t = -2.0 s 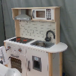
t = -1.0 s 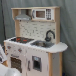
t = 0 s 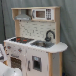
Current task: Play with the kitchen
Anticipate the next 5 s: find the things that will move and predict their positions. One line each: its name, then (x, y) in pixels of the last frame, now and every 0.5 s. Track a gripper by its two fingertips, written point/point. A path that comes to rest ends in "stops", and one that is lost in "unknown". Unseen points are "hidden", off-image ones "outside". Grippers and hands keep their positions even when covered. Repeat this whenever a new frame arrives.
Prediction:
robot gripper: (6, 47)/(9, 54) (7, 46)/(9, 53) (7, 45)/(9, 53) (8, 45)/(9, 52) (9, 44)/(10, 51) (9, 45)/(9, 49) (8, 46)/(9, 49) (8, 46)/(10, 49) (8, 46)/(10, 49) (8, 46)/(10, 48) (7, 46)/(10, 48)

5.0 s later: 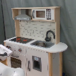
robot gripper: (7, 46)/(10, 48) (7, 47)/(10, 48) (7, 47)/(11, 48) (5, 46)/(11, 48) (3, 45)/(9, 47) (4, 45)/(9, 47) (5, 46)/(10, 48) (6, 47)/(11, 48) (6, 47)/(11, 48) (6, 47)/(11, 48) (7, 46)/(10, 48)

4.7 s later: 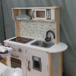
robot gripper: (6, 46)/(11, 48) (7, 46)/(10, 48) (7, 47)/(10, 48) (8, 46)/(10, 48) (8, 46)/(9, 48) (8, 46)/(9, 48) (9, 46)/(9, 48) (9, 46)/(9, 48) (9, 46)/(9, 48) (8, 45)/(9, 50) (8, 44)/(9, 51)

